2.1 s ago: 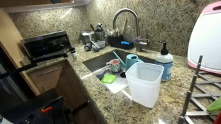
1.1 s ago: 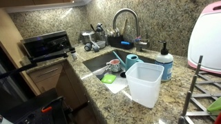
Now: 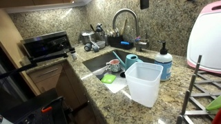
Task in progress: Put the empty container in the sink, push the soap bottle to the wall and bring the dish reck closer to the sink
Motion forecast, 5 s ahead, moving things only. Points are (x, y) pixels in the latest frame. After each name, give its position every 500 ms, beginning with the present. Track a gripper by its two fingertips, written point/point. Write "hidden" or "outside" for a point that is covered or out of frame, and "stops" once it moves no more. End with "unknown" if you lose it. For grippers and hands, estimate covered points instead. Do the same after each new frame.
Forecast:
gripper: (192, 1)/(147, 9) outside/(167, 28) outside/(175, 41) outside/(174, 43) outside/(177, 66) outside/(178, 83) (215, 102)/(174, 83) (212, 106)/(174, 87) (211, 110)/(180, 93) (212, 108)/(180, 93) (197, 104)/(188, 99)

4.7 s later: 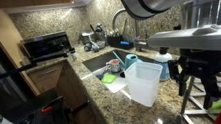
translucent plastic container: (144, 84) (144, 84) (144, 84) (144, 84) (144, 84) (144, 84) (144, 84) (143, 83) (141, 81) (139, 79) (138, 78)
metal dish rack: (204, 98) (206, 99) (205, 99) (200, 98) (196, 97) (196, 96) (195, 96) (195, 96) (194, 96) stops
gripper: (208, 107)/(183, 96) (193, 101)/(189, 99) (193, 101)/(189, 99) (183, 96)/(180, 94) (180, 95)/(177, 93) (179, 94)/(176, 92) (180, 95)/(177, 92) (177, 93)/(174, 91) (165, 92)/(162, 90) (170, 94)/(158, 87) (178, 93)/(157, 81)

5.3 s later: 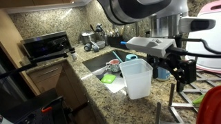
translucent plastic container: (137, 78) (136, 78) (137, 78) (137, 79) (137, 79) (137, 79) (136, 79) (129, 82) (124, 81) (118, 79) (117, 79)
gripper: (179, 91)/(157, 79) (182, 89)/(158, 77) (186, 93)/(160, 79) (188, 86)/(162, 74) (187, 77)/(160, 66) (168, 82)/(145, 71) (155, 89)/(138, 80) (146, 91)/(142, 88) (137, 82)/(135, 82) (124, 77)/(123, 77) (124, 77)/(123, 77)

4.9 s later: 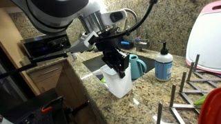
translucent plastic container: (117, 79) (117, 78) (110, 72) (110, 68) (116, 71) (117, 72) (116, 76) (114, 82) (116, 80) (117, 77) (118, 79)
gripper: (124, 77)/(123, 77) (123, 75)/(122, 74) (115, 67)/(114, 67) (114, 63)/(114, 63) (121, 66)/(120, 66) (122, 68)/(121, 68) (121, 71)/(121, 71) (120, 78)/(119, 78) (121, 73)/(120, 73) (121, 72)/(120, 72) (122, 75)/(121, 75)

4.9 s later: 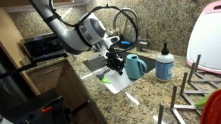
translucent plastic container: (118, 79) (117, 79) (120, 75) (123, 77) stops
gripper: (122, 75)/(121, 75) (121, 74)/(121, 74) (123, 71)/(123, 71) (127, 73)/(127, 73) (130, 75)/(129, 75) (132, 76)/(127, 76) (133, 74)/(123, 74) (129, 68)/(120, 69) (125, 61)/(116, 63) (126, 57)/(115, 59) (132, 52)/(120, 54)

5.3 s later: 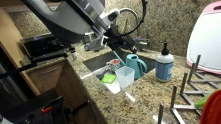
soap pump bottle with blue label: (164, 64) (164, 64) (164, 64) (164, 64) (164, 64) (166, 64) (167, 63) stops
gripper: (135, 53)/(123, 54) (140, 54)/(129, 53) (148, 64)/(139, 61) (152, 68)/(149, 68) (154, 66)/(154, 66) (160, 65)/(160, 65) (160, 63)/(159, 63) (161, 56)/(161, 56) (158, 63)/(158, 63) (157, 66)/(157, 66) (158, 67)/(158, 67)

